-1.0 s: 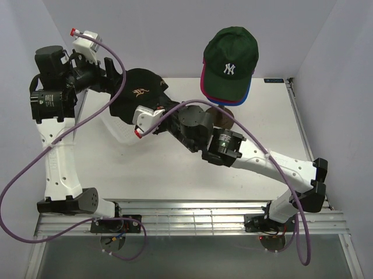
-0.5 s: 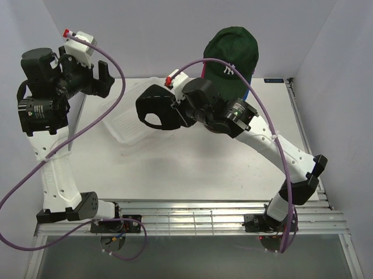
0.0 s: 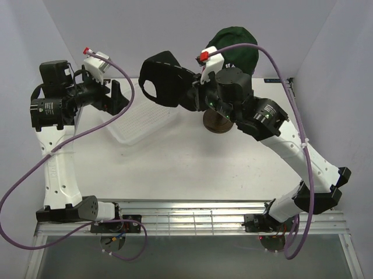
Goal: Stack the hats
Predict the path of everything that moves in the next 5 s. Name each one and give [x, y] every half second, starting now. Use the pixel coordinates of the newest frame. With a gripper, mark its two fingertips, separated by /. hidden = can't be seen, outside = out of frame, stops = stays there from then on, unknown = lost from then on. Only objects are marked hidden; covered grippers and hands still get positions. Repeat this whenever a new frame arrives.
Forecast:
black cap with gold R: [169, 81] [164, 85] [164, 82] [158, 71] [149, 75] [150, 86] [157, 70] [165, 10] [234, 16] [230, 36] [229, 51]
robot's left gripper: [111, 90]/[129, 101] [131, 72]/[144, 85] [128, 66]/[139, 70] [135, 75]/[140, 79] [158, 74]/[158, 74] [159, 70]/[159, 70] [162, 78]/[163, 78] [157, 74]/[161, 75] [155, 77]/[161, 79] stops
robot's right gripper: [187, 93]/[188, 92] [180, 95]/[181, 95] [179, 102]/[179, 102] [173, 74]/[174, 74] [160, 85]/[161, 85] [157, 103]/[157, 103] [165, 89]/[166, 89] [178, 32]/[178, 32] [238, 26]/[238, 26] [238, 54]/[238, 54] [237, 67]/[237, 66]

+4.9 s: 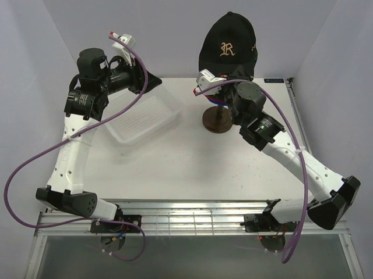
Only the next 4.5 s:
black cap with gold R: [228, 50] [230, 56] [230, 60] [230, 62] stops
robot's left gripper: [156, 78]/[161, 80] [157, 80]/[162, 82] [157, 80]/[162, 82] [157, 81]/[163, 83] [157, 81]/[163, 83] [158, 82]/[163, 84] [159, 84]/[164, 86] [159, 84]/[164, 86] [158, 86]/[164, 88] [154, 86]/[161, 89]
robot's right gripper: [238, 66]/[238, 66] [239, 74]/[239, 73] [236, 82]/[238, 78] [231, 101]/[238, 83] [223, 105]/[231, 84] [218, 62]/[236, 45] [223, 39]/[240, 32] [222, 43]/[239, 38] [237, 32]/[263, 28] [312, 54]/[346, 60]

